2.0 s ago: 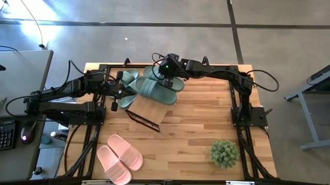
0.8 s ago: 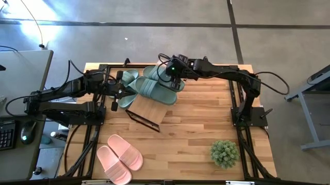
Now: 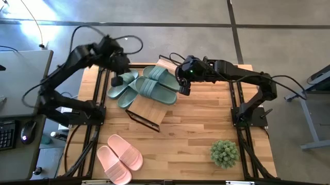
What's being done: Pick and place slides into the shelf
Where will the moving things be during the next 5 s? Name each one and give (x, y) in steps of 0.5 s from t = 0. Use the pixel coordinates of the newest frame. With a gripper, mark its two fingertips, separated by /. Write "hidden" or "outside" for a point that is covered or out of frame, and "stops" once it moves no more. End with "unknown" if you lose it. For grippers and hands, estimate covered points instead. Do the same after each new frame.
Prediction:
teal slide sandal: (123, 84) (123, 84) (123, 84) (123, 84) (123, 84) (123, 84) (123, 83) (123, 82) (123, 81) (123, 77) (123, 71)
robot's left gripper: (130, 72)/(130, 72) (118, 69)/(118, 69) (119, 72)/(119, 72) (119, 75)/(118, 79) (121, 76)/(119, 80) (122, 76)/(121, 80) (122, 75)/(121, 79) (122, 75)/(122, 75) (122, 74)/(122, 74) (121, 69)/(121, 69) (120, 64)/(120, 64)

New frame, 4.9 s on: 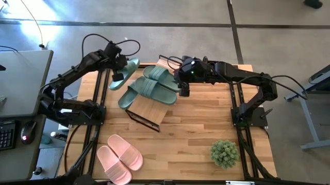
teal slide sandal: (124, 73) (122, 62) (127, 64) (131, 68) (133, 71) (135, 73) (136, 76) (137, 78) (137, 80) (138, 78) (147, 73)
robot's left gripper: (121, 65)/(121, 65) (117, 53)/(117, 53) (123, 53)/(123, 53) (128, 59)/(128, 59) (130, 61)/(130, 61) (132, 63)/(132, 63) (135, 66)/(135, 66) (136, 68)/(136, 68) (137, 71)/(137, 71) (137, 71)/(137, 72) (132, 68)/(131, 73)
robot's right gripper: (172, 81)/(173, 74) (164, 86)/(163, 78) (154, 84)/(153, 76) (153, 85)/(152, 77) (149, 95)/(147, 87) (147, 84)/(147, 78) (162, 70)/(163, 63) (160, 72)/(159, 66) (155, 77)/(154, 71) (156, 76)/(156, 75) (165, 71)/(165, 71)

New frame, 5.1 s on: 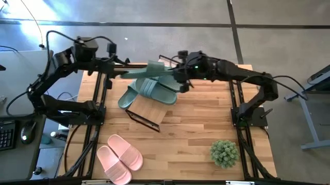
teal slide sandal: (149, 71) (158, 66) (163, 58) (172, 53) (170, 57) (168, 62) (167, 62) (166, 62) (165, 62) stops
robot's left gripper: (130, 66)/(129, 72) (127, 67)/(126, 73) (136, 65)/(136, 71) (141, 63)/(140, 69) (148, 63)/(147, 70) (159, 78)/(157, 83) (168, 77)/(166, 82) (168, 80)/(165, 85) (168, 77)/(166, 83) (171, 79)/(169, 84) (170, 80)/(170, 82)
robot's right gripper: (169, 71)/(169, 70) (181, 69)/(181, 69) (178, 76)/(178, 75) (182, 79)/(182, 79) (177, 83)/(177, 83) (178, 81)/(178, 81) (175, 82)/(175, 82) (176, 82)/(176, 81) (175, 82)/(175, 81) (171, 83)/(171, 82) (171, 83)/(172, 82)

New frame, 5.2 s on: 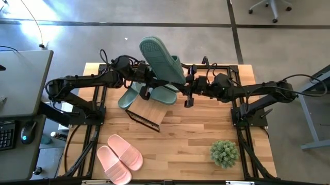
teal slide sandal: (163, 62) (162, 64) (167, 69) (171, 69) (170, 65) (170, 66) (170, 67) (170, 67) stops
robot's left gripper: (171, 80)/(170, 82) (168, 80)/(168, 82) (171, 82)/(171, 83) (168, 73)/(167, 75) (160, 63)/(160, 64) (157, 60)/(157, 62) (157, 61)/(157, 62) (157, 61)/(157, 63) (157, 61)/(157, 63) (157, 62)/(157, 64) (157, 62)/(157, 66)
robot's right gripper: (171, 83)/(171, 81) (174, 84)/(175, 80) (191, 82)/(193, 76) (198, 78)/(200, 72) (191, 77)/(192, 70) (185, 78)/(185, 71) (184, 78)/(185, 72) (186, 82)/(186, 73) (186, 80)/(186, 71) (180, 81)/(180, 73) (180, 78)/(180, 76)

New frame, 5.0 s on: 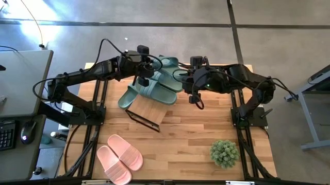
teal slide sandal: (171, 70) (187, 81) (204, 93) (210, 100) (199, 98) (193, 100) (189, 99) (188, 101) (187, 104) (186, 106) (186, 107)
robot's left gripper: (157, 62)/(157, 66) (153, 60)/(152, 68) (150, 61)/(150, 68) (151, 63)/(151, 69) stops
robot's right gripper: (180, 78)/(180, 76) (197, 72)/(197, 70) (218, 91)/(218, 89) (216, 106)/(216, 105) (204, 108)/(204, 106) (197, 108)/(197, 107) (195, 108)/(195, 107) (194, 115)/(194, 113) (194, 119)/(193, 114) (195, 120)/(194, 113) (197, 124)/(196, 118)

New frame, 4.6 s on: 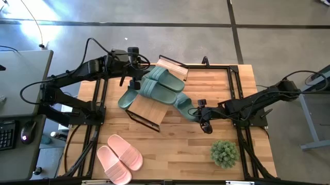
teal slide sandal: (186, 106) (186, 107) (187, 105) (186, 105) (187, 108) (187, 109) (187, 109) (187, 109) (185, 106) (180, 105) (176, 102)
robot's left gripper: (150, 64)/(150, 71) (150, 64)/(150, 71) (150, 64)/(150, 71) (150, 64)/(150, 71) (149, 65)/(149, 71) (149, 67)/(149, 74) (148, 69)/(147, 76) (145, 67)/(144, 74) (144, 66)/(144, 73) stops
robot's right gripper: (195, 121)/(193, 115) (198, 124)/(197, 117) (196, 119)/(196, 112) (197, 118)/(197, 109) (200, 121)/(200, 111) (201, 123)/(204, 118) (202, 127)/(202, 127) (201, 125)/(201, 125) (198, 124)/(198, 124) (199, 115)/(199, 115) (195, 109)/(195, 109)

